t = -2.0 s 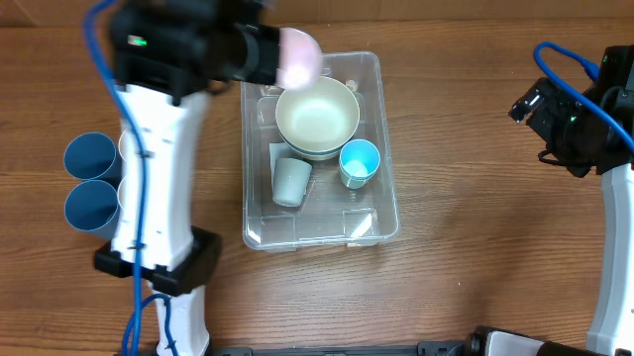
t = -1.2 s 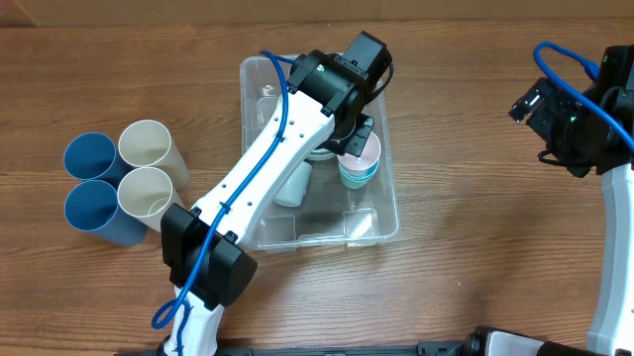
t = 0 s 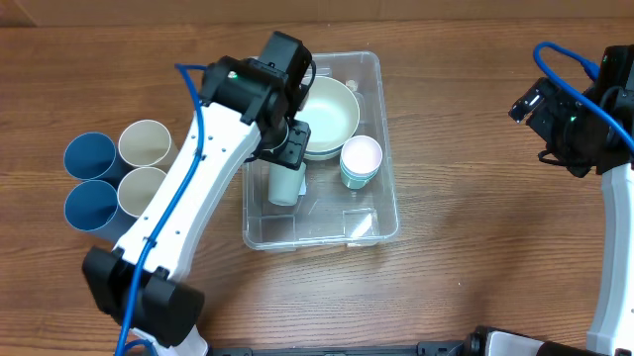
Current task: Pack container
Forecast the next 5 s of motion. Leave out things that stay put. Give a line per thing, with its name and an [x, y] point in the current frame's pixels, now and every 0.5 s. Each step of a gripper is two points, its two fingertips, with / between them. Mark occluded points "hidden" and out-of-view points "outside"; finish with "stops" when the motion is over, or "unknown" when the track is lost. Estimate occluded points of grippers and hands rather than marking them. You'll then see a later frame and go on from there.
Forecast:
robot's left gripper: [264, 148]/[294, 157] [259, 158]/[286, 161] [266, 175]/[289, 167] [267, 166]/[295, 157] [257, 129]/[293, 118] [132, 138]/[193, 105] [122, 147]/[183, 112] [122, 148]/[183, 113] [122, 148]/[183, 114] [122, 148]/[183, 114] [127, 145]/[187, 112]
robot's right gripper: [515, 106]/[556, 145] [515, 106]/[556, 145] [515, 106]/[556, 145] [515, 106]/[556, 145] [518, 89]/[558, 128] [389, 138]/[431, 140] [300, 201]/[329, 178] [274, 197]/[299, 170] [275, 199]/[295, 169] [282, 186]/[304, 156] [279, 190]/[301, 160]

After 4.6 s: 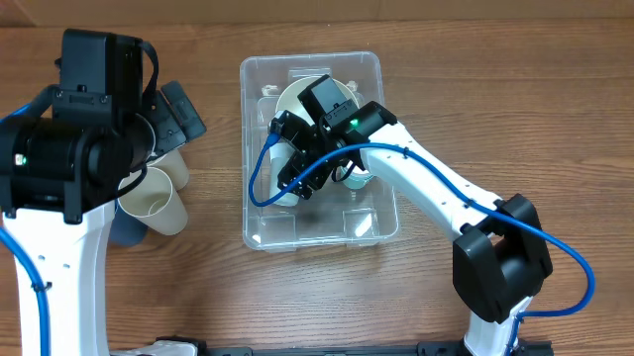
small grey cup: [287, 181] [287, 183] [286, 184] [286, 184] [286, 185] [286, 185] [284, 189] [284, 190] [284, 191] [283, 193] [281, 197]
robot's right gripper: [282, 188]/[303, 159] [277, 189]/[299, 158] [277, 197]/[299, 167] [279, 195]/[301, 166] [280, 190]/[303, 156] [281, 198]/[303, 168] [279, 205]/[300, 177] [278, 202]/[297, 177] [282, 197]/[305, 171] [277, 207]/[300, 184] [278, 213]/[295, 194]

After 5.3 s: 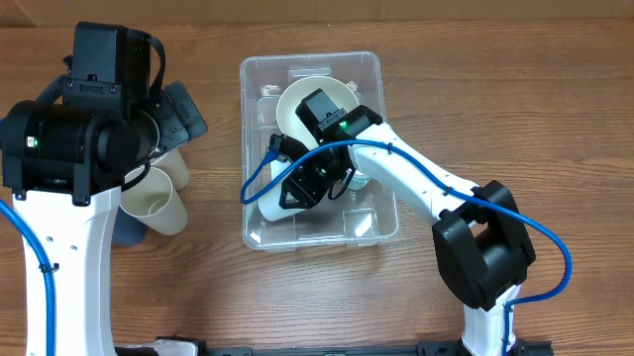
small grey cup: [281, 200] [286, 198] [285, 192] [282, 189] [281, 193] [277, 199] hidden hidden hidden [361, 150] [359, 153]
robot's right gripper: [284, 207]/[291, 198] [291, 199]/[294, 196] [291, 192]/[305, 176] [284, 193]/[304, 174] [278, 204]/[294, 188] [279, 206]/[281, 203] [289, 198]/[289, 198] [305, 135]/[305, 135] [360, 130]/[360, 130] [337, 155]/[354, 152] [415, 79]/[470, 93]

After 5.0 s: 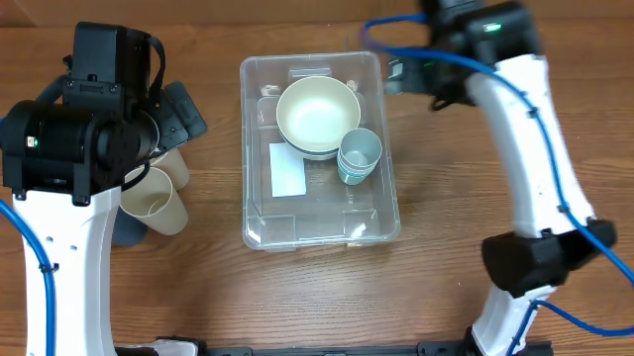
tall blue cup: hidden [101, 164] [101, 164] [101, 164] [101, 152] [153, 149] [217, 149] [281, 149] [285, 159] [287, 164] [286, 164]
robot's left gripper: [124, 149]/[185, 115] [93, 150]/[151, 118] [17, 175]/[60, 136] [70, 173]/[97, 152] [82, 164]/[82, 164] [54, 109]/[55, 108] [246, 107]/[246, 107] [255, 145]/[255, 145] [260, 156]/[263, 156] [209, 115]/[270, 118] [103, 139]/[145, 118]
robot's right gripper: [401, 83]/[456, 94] [529, 69]/[572, 107] stops

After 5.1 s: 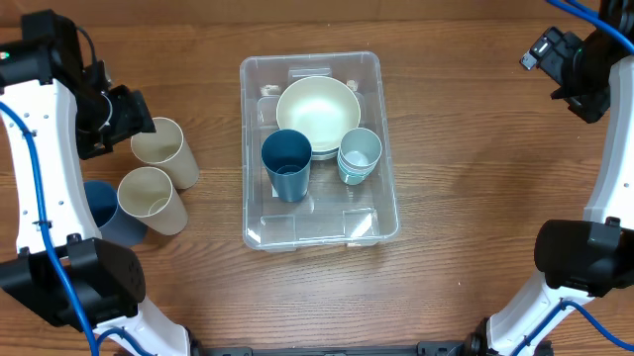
tall cream cup: [164, 152] [169, 147] [171, 130] [193, 79] [296, 98] [288, 104] [284, 132] [282, 160] stops
robot's left gripper: [116, 148]/[153, 129] [134, 158]/[155, 148] [142, 148]/[142, 147] [155, 74]/[155, 74] [258, 96]/[258, 96] [252, 101]/[252, 101] [252, 123]/[253, 123] [210, 128]/[246, 128] [38, 202]/[101, 165] [38, 216]/[77, 174] [72, 239]/[104, 206]

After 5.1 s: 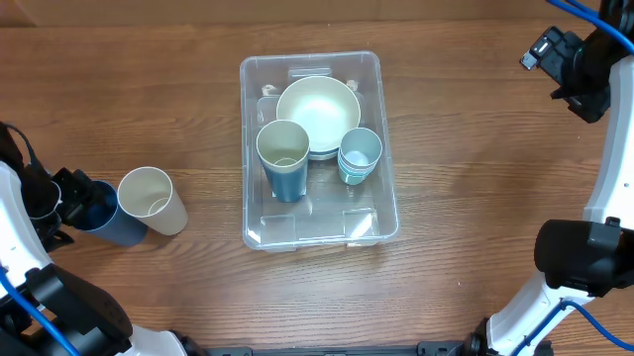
tall blue cup: [104, 213] [102, 212] [90, 168] [201, 96] [268, 114] [260, 118] [282, 150] stops
robot's left gripper: [74, 239]/[105, 207] [71, 230]/[71, 229] [16, 179]/[16, 179] [181, 87]/[181, 87] [227, 113]/[227, 113] [222, 114]/[226, 114] [223, 115]/[228, 114] [95, 127]/[144, 111] [65, 228]/[106, 192] [102, 225]/[131, 200] [132, 216]/[137, 212]

